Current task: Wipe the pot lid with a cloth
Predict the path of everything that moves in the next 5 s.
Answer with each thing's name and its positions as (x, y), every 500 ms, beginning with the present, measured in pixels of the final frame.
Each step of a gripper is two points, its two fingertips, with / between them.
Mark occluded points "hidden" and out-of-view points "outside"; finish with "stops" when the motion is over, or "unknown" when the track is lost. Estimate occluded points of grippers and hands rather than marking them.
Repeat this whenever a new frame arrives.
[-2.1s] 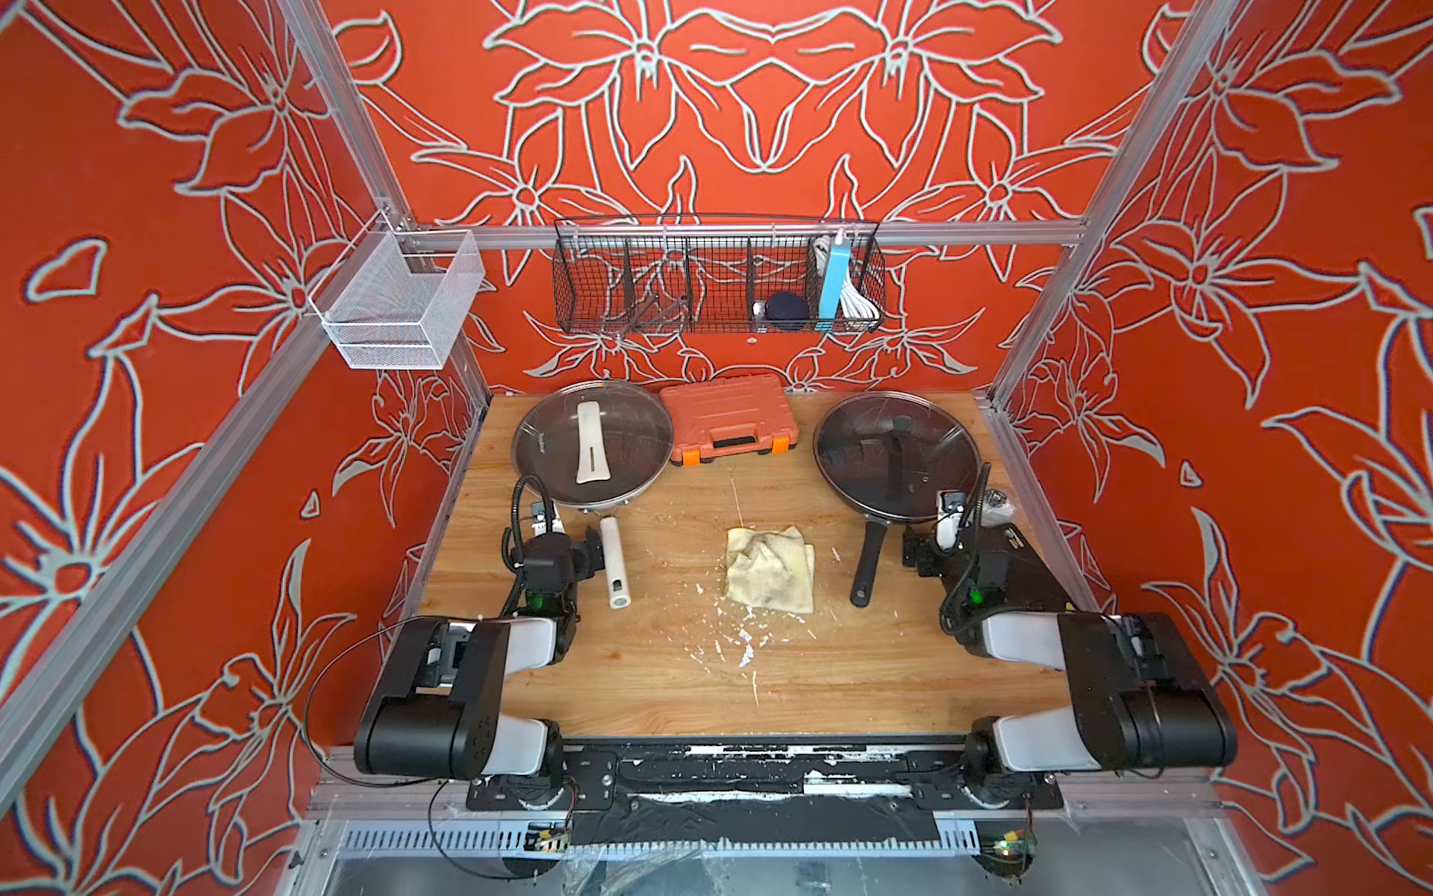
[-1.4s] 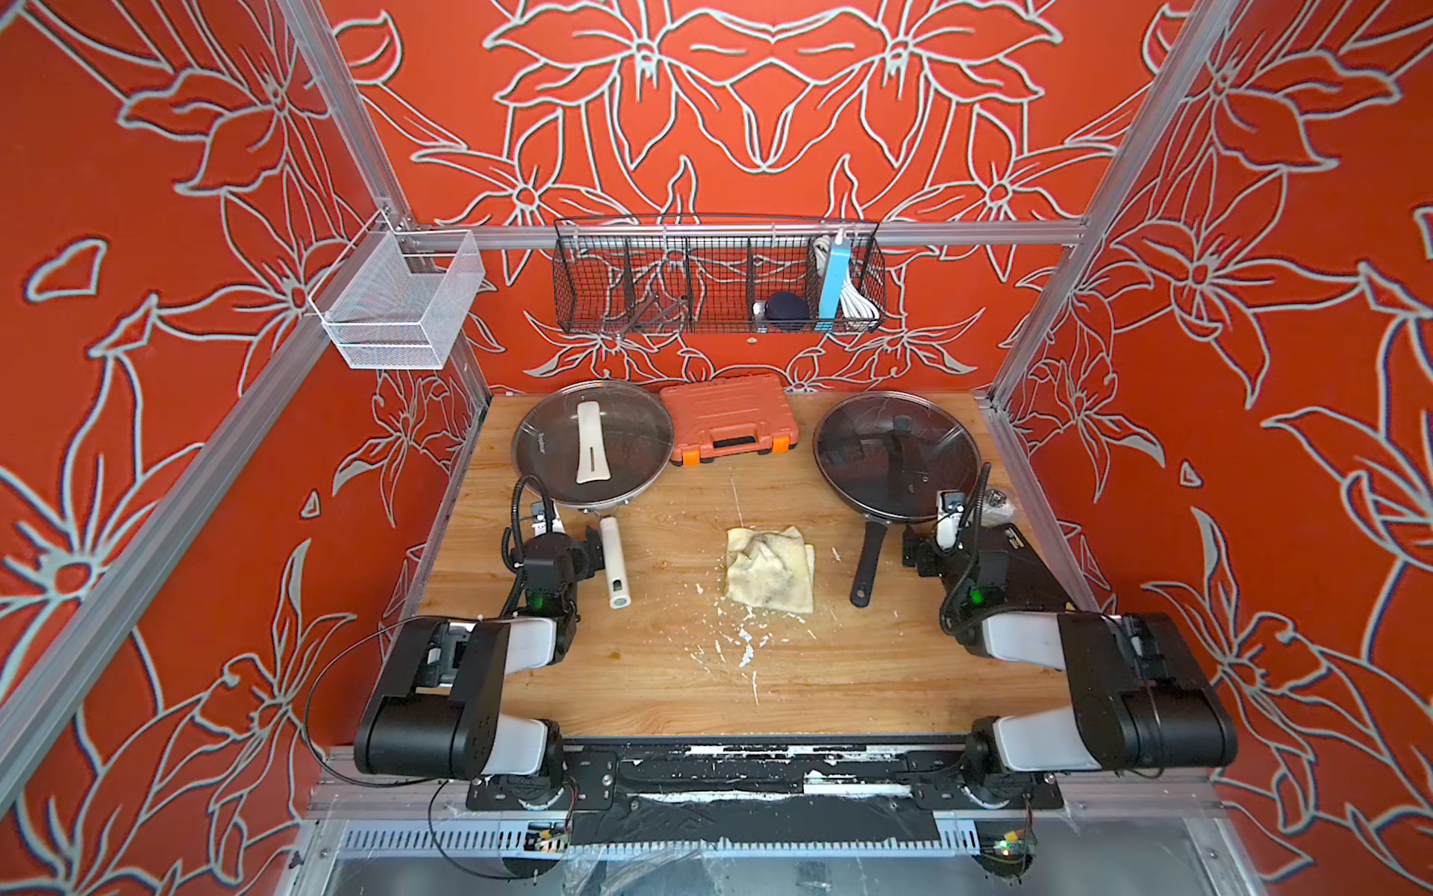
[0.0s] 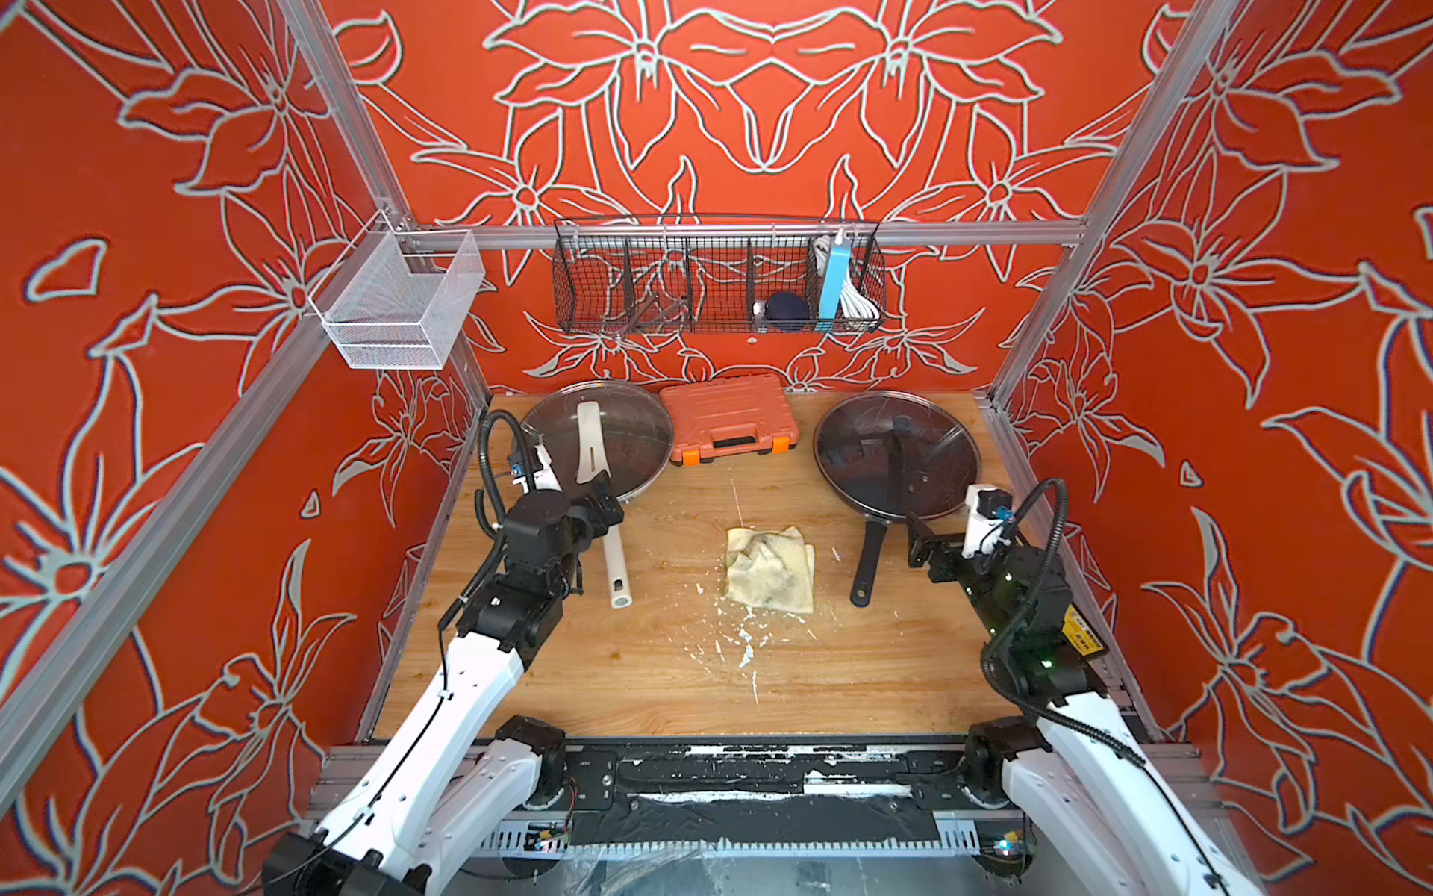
left gripper: (544, 477)/(607, 473) (560, 444)/(616, 444) (571, 437)/(625, 435) (573, 439)/(618, 439) (576, 442)/(613, 442) (578, 444)/(608, 444) (580, 446)/(605, 446) (580, 446)/(602, 446) (577, 453)/(600, 453) stops
right gripper: (909, 517)/(934, 551) (828, 533)/(862, 582) (779, 540)/(811, 580) (755, 551)/(790, 591) (752, 550)/(788, 591) (750, 548)/(785, 591) (748, 547)/(784, 589) stops

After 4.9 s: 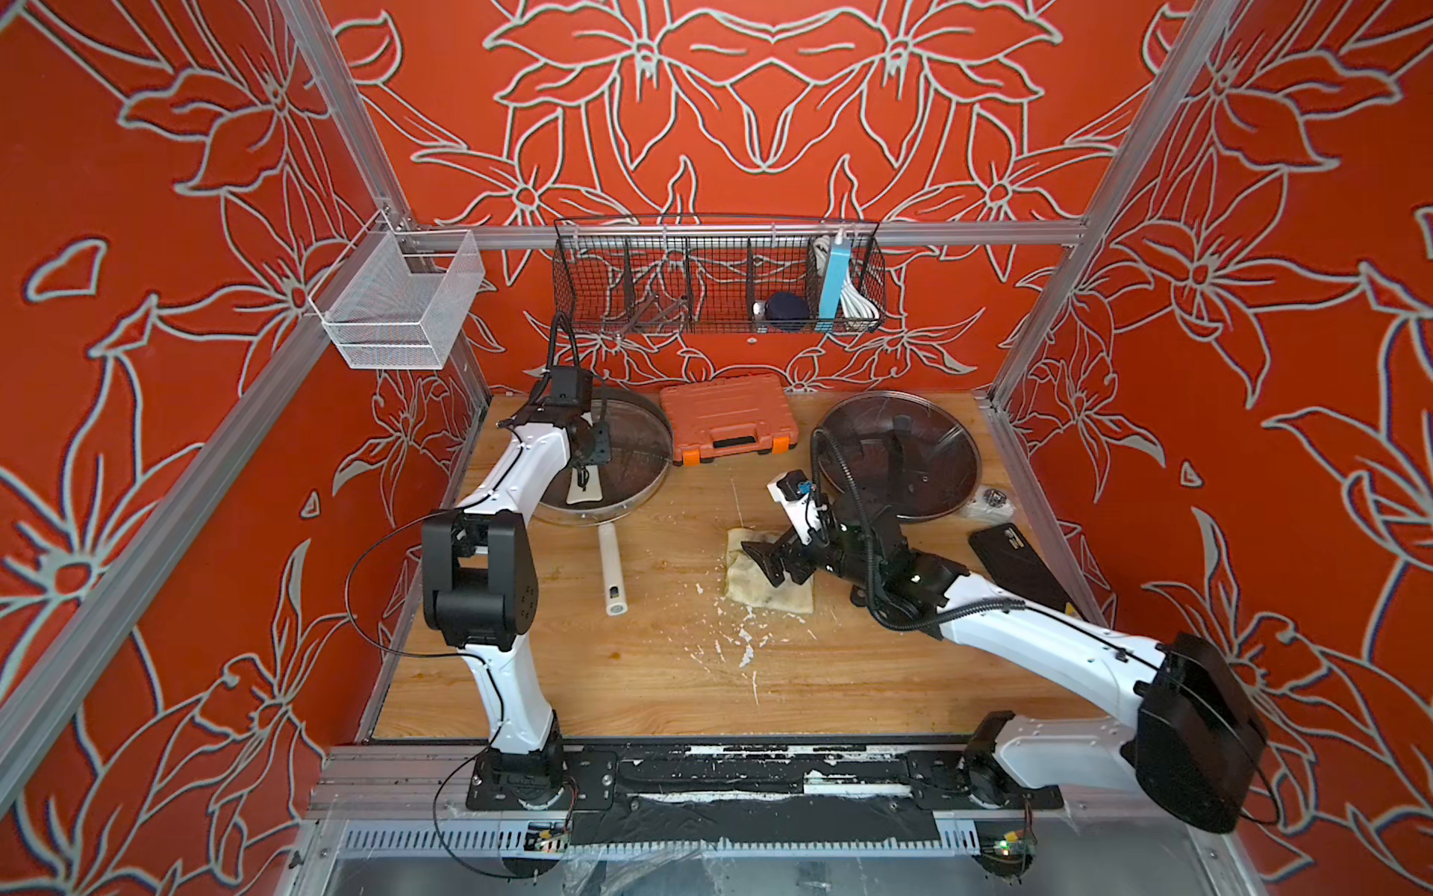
glass pot lid with cream handle: (593, 452) (593, 452) (593, 452) (595, 452) (597, 452) (608, 451) (634, 448) (659, 445) (673, 442) stops
pale yellow cloth: (770, 569) (770, 569) (770, 569) (770, 569) (770, 569) (770, 569) (769, 569) (768, 569) (767, 561) (765, 547) (764, 533)
left gripper: (573, 464)/(598, 464) (573, 461)/(598, 461) (573, 461)/(598, 461) (574, 461)/(599, 461) (575, 461)/(600, 461) (586, 457)/(607, 460) (611, 447)/(622, 456) (637, 436)/(638, 452) (652, 432)/(649, 450) (659, 431)/(656, 449) (667, 430)/(663, 448)
right gripper: (741, 542)/(775, 585) (741, 542)/(775, 582) (741, 542)/(775, 582) (743, 541)/(776, 582) (745, 540)/(776, 582) (747, 544)/(776, 584) (749, 554)/(772, 588) (751, 565)/(769, 592) (757, 564)/(771, 585) (765, 557)/(776, 572) (773, 549)/(781, 558)

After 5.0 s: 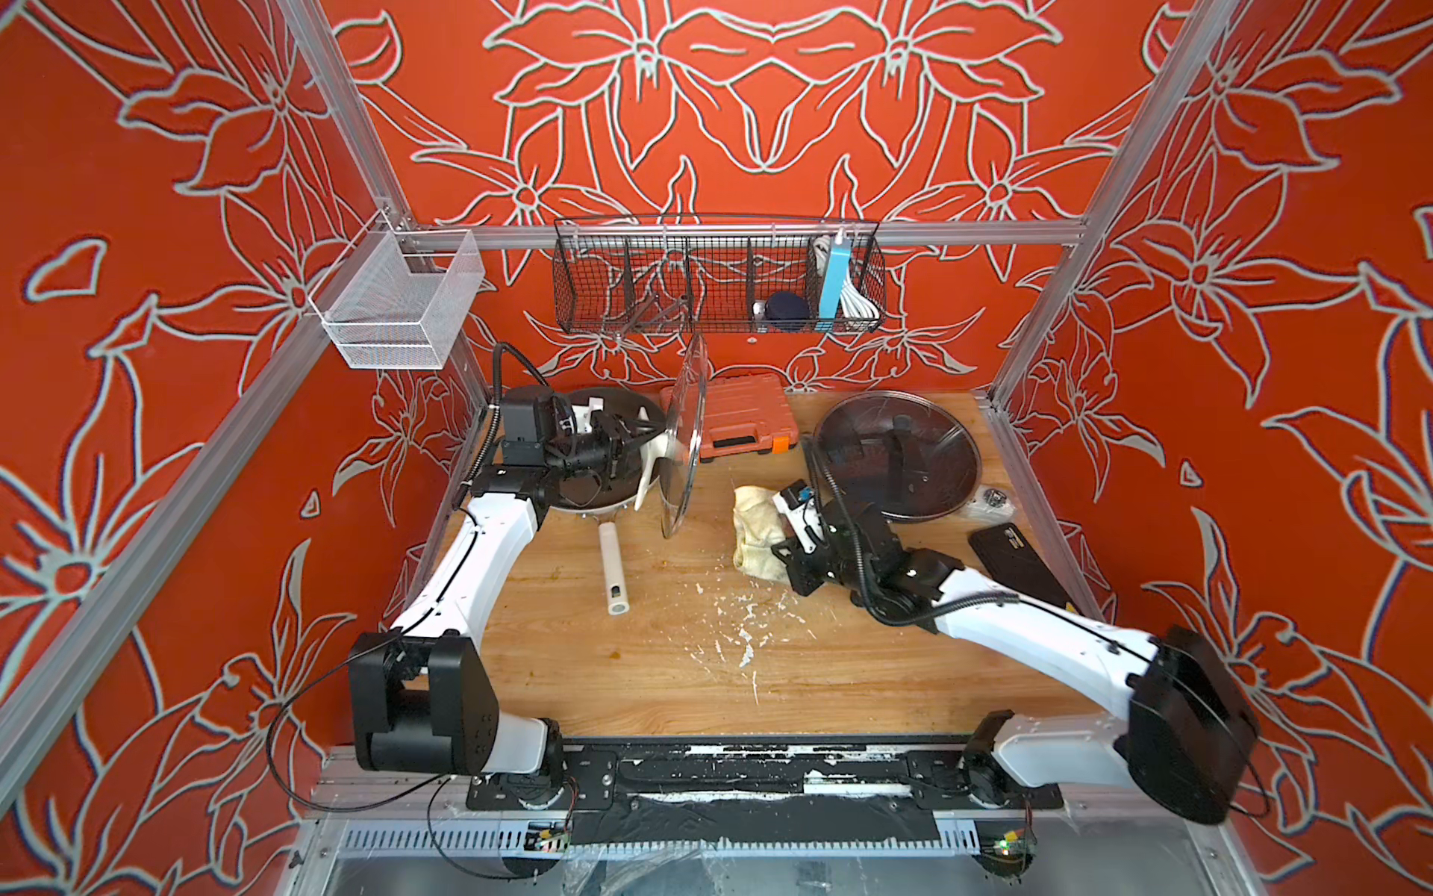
glass pot lid with cream handle: (683, 439) (726, 434) (746, 439) (748, 439) (750, 444) (750, 444) (753, 444) stops
pale yellow cloth: (764, 533) (771, 480) (755, 480) (746, 506) (757, 452) (746, 511) (756, 455) (763, 459) (764, 464) (790, 400) (789, 409)
left gripper: (667, 430)/(663, 448) (706, 431)/(702, 448) (728, 434)/(724, 450) (730, 430)/(725, 448) (732, 435)/(728, 452) (737, 435)/(730, 452) (738, 435)/(731, 453) stops
right gripper: (773, 549)/(781, 558) (774, 496)/(779, 505) (754, 497)/(758, 506) (748, 515)/(752, 529) (764, 473)/(766, 482) (746, 517)/(750, 529) (757, 465)/(759, 476) (759, 463)/(761, 474) (762, 466)/(765, 477) (789, 401)/(792, 412) (787, 411)/(789, 422)

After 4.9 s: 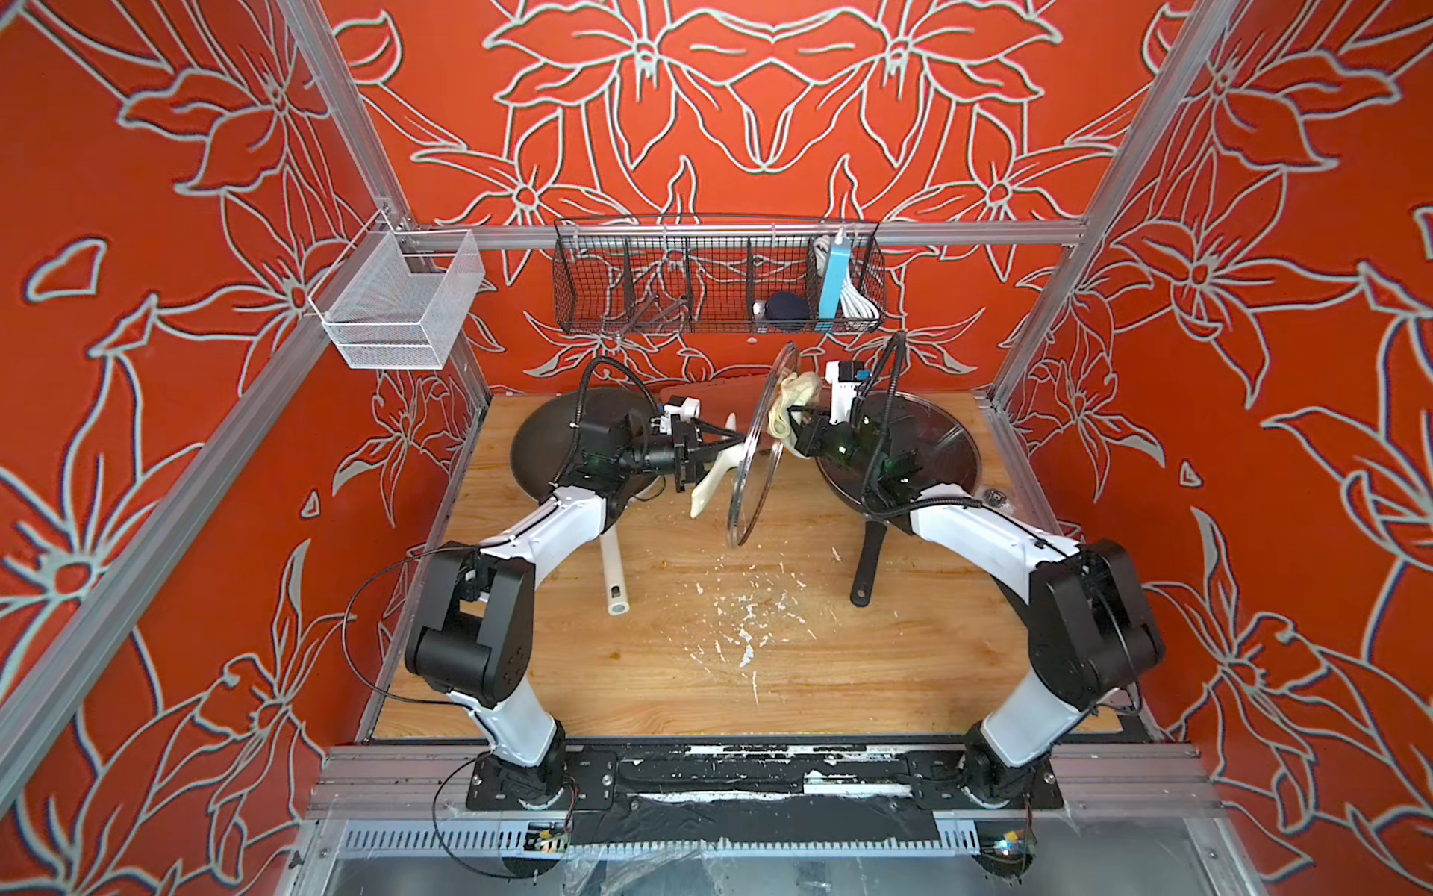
pale yellow cloth: (790, 408) (784, 414) (784, 414) (772, 445) (764, 468) (764, 491) (764, 488) (760, 509) (764, 468) stops
right gripper: (788, 410)/(790, 421) (781, 414)/(784, 426) (779, 414)/(781, 426) (768, 448)/(770, 458) (761, 470)/(764, 479) (761, 493)/(764, 502) (766, 500)/(768, 508) (760, 516)/(762, 525) (766, 477)/(768, 486) stops

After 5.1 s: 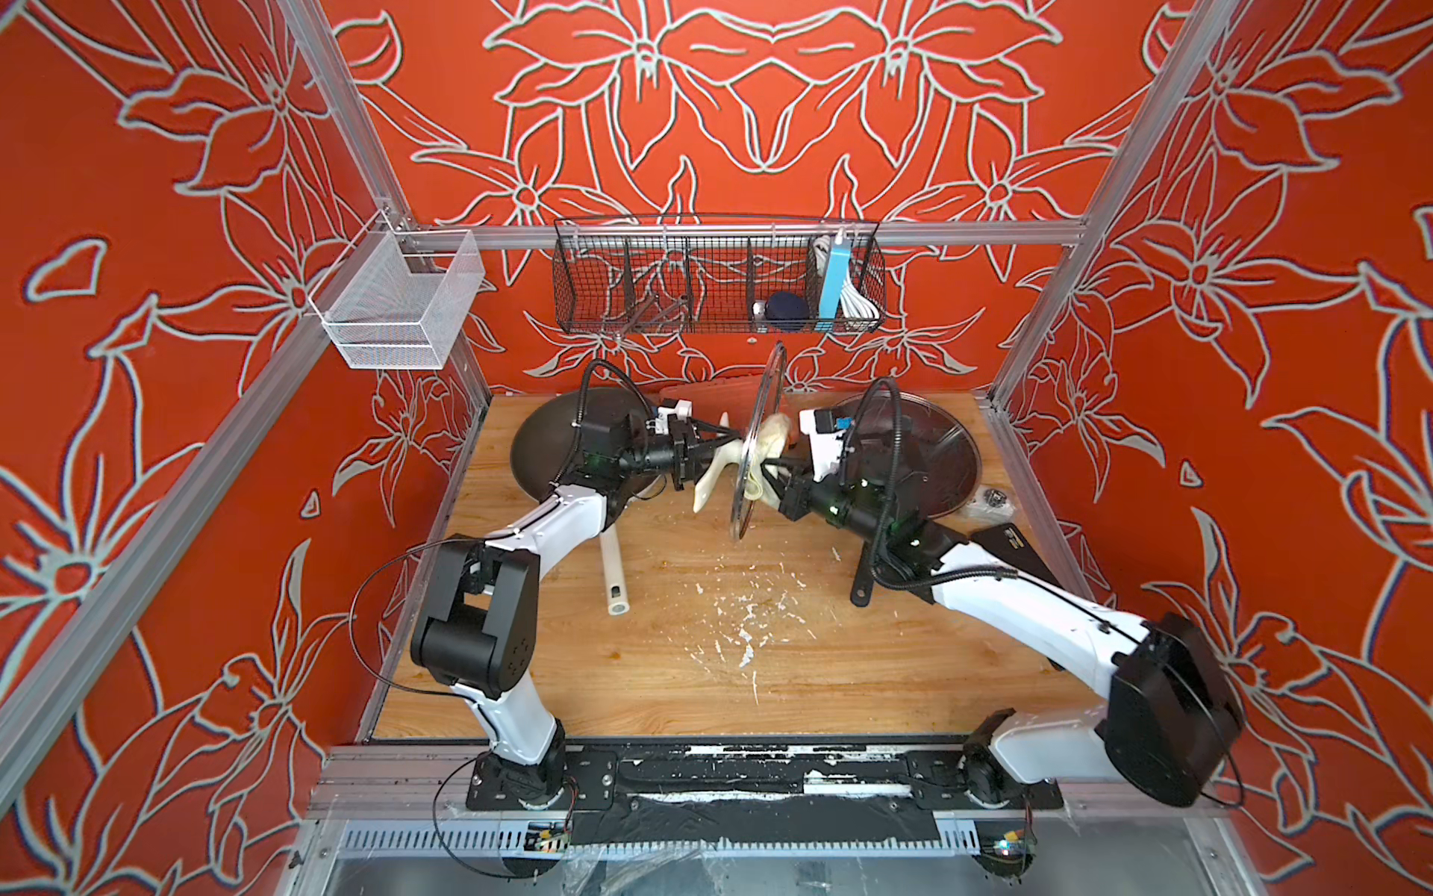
pale yellow cloth: (766, 459) (775, 421) (783, 396) (788, 381) (788, 403) (784, 444) (777, 446) (777, 468) (773, 461) (771, 473) (766, 493)
right gripper: (761, 464)/(764, 473) (771, 424)/(773, 434) (779, 400)/(781, 411) (786, 388)/(788, 399) (786, 403)/(788, 414) (781, 441)/(784, 452) (775, 448)/(777, 459) (775, 466)/(777, 477) (770, 466)/(773, 477) (772, 479)/(774, 490) (766, 497)/(768, 508)

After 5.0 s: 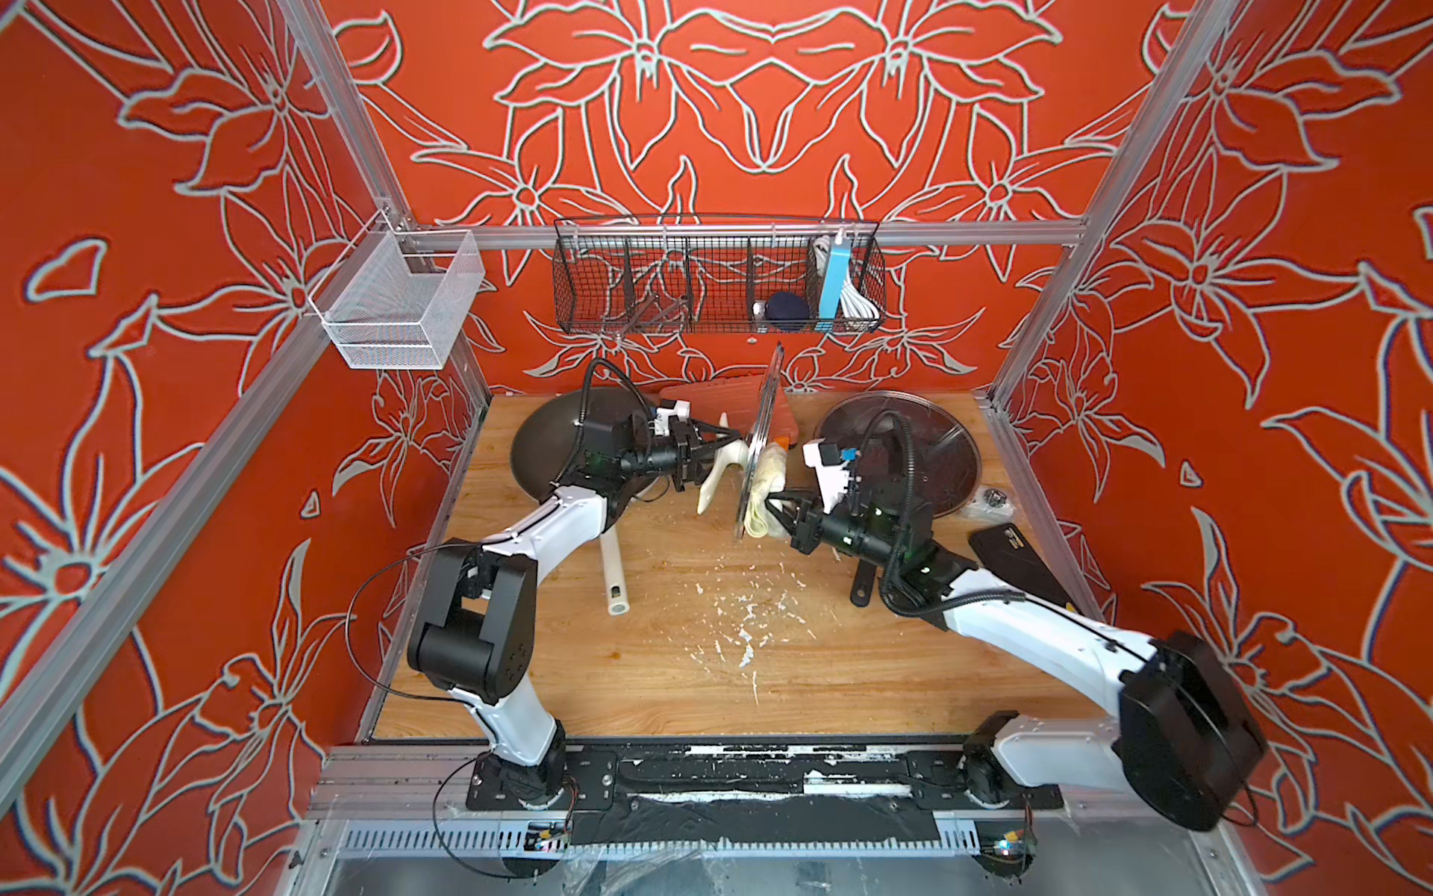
glass pot lid with cream handle: (759, 444) (759, 446) (748, 450) (752, 469) (756, 487) (755, 492) (753, 505) (751, 519) (753, 518) (759, 520) (765, 536)
pale yellow cloth: (766, 493) (766, 508) (813, 441) (794, 460) (776, 478) (780, 483) (807, 477) (806, 492) (797, 502) (783, 488) (744, 472)
left gripper: (743, 435)/(737, 452) (743, 437)/(737, 455) (732, 446)/(725, 461) (731, 464)/(734, 479) (730, 482)/(742, 496) (730, 484)/(745, 498) (730, 495)/(747, 506) (731, 505)/(748, 516) (734, 504)/(749, 517) (741, 505)/(753, 524) (752, 520)/(760, 539)
right gripper: (766, 497)/(768, 508) (766, 513)/(768, 522) (815, 455)/(817, 466) (800, 470)/(803, 480) (784, 485)/(789, 494) (789, 492)/(793, 501) (815, 487)/(820, 496) (814, 498)/(819, 507) (806, 506)/(811, 515) (795, 497)/(799, 506) (755, 485)/(761, 494)

